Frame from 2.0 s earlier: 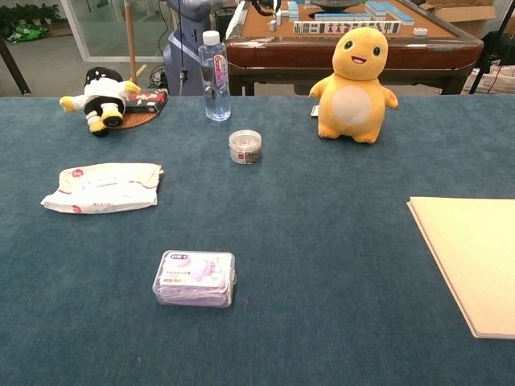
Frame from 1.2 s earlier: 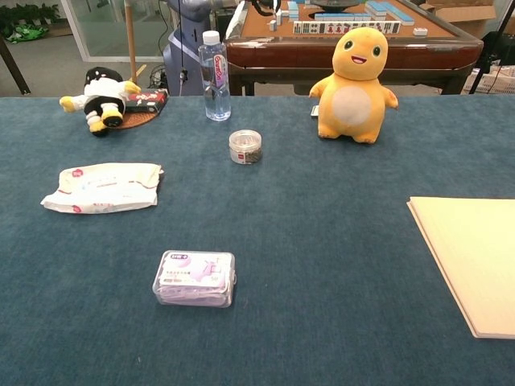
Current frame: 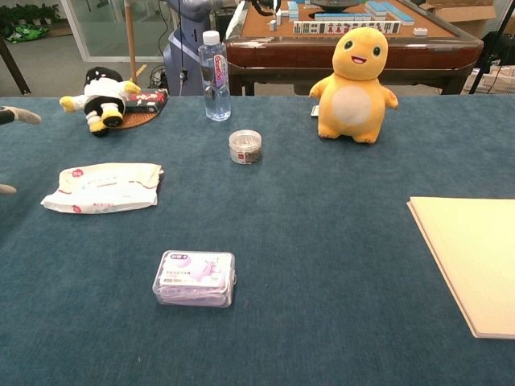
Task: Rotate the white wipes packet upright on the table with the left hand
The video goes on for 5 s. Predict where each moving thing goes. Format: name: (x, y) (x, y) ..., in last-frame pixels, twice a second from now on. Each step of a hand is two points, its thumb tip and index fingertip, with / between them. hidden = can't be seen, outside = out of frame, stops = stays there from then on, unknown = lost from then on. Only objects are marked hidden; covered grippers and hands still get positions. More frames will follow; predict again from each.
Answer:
white wipes packet: (105, 188) (105, 188) (105, 188) (106, 188) (119, 187) (146, 184) (151, 184) (151, 184) (152, 184) (160, 186) (179, 188)
left robot hand: (14, 191)/(39, 121) (17, 183)/(37, 117) (25, 188)/(46, 125) (40, 192)/(61, 129) (66, 197)/(88, 133) (103, 205)/(127, 139) (92, 187)/(112, 119) (96, 175)/(110, 108) (106, 175)/(121, 109) (121, 184)/(139, 118) (147, 197)/(167, 129)

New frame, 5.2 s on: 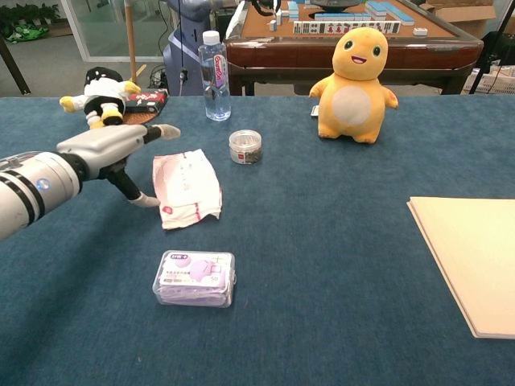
white wipes packet: (187, 189) (192, 189) (192, 189) (192, 189) (192, 189) (199, 189) (217, 192) (237, 192) stops
left robot hand: (158, 203)/(179, 133) (154, 202)/(176, 130) (123, 179)/(141, 120) (121, 176)/(134, 151) (134, 184)/(148, 160) (143, 190)/(158, 166) (164, 195)/(179, 171) (181, 200)/(198, 173) (182, 188)/(199, 157) (208, 188)/(231, 152) (238, 200)/(267, 165)

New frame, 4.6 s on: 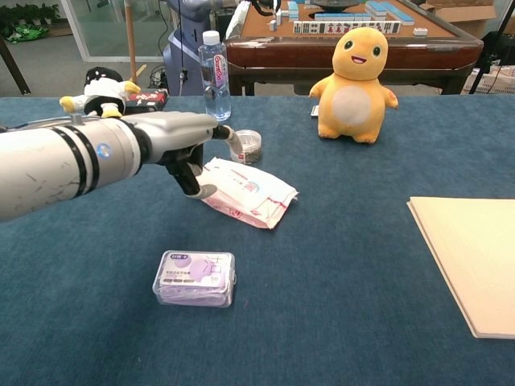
white wipes packet: (241, 192) (241, 192) (241, 192) (241, 192) (240, 193) (233, 193) (226, 196) (222, 200) (219, 201) stops
left robot hand: (215, 189)/(239, 152) (244, 203)/(274, 168) (254, 220)/(280, 194) (239, 227)/(263, 205) (217, 231)/(240, 210) (196, 231)/(219, 212) (184, 236)/(208, 216) (179, 241)/(204, 220) (174, 238)/(199, 219) (171, 221)/(196, 201) (97, 221)/(138, 179)

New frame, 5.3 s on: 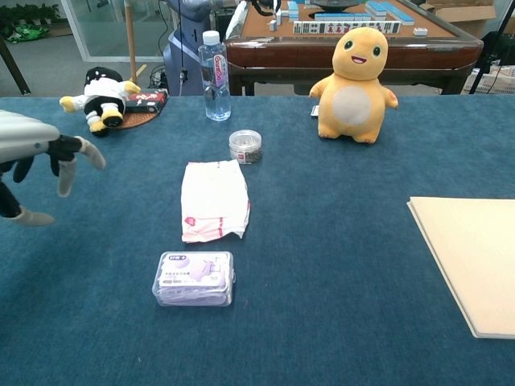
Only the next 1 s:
robot's left hand: (60, 197) outside outside

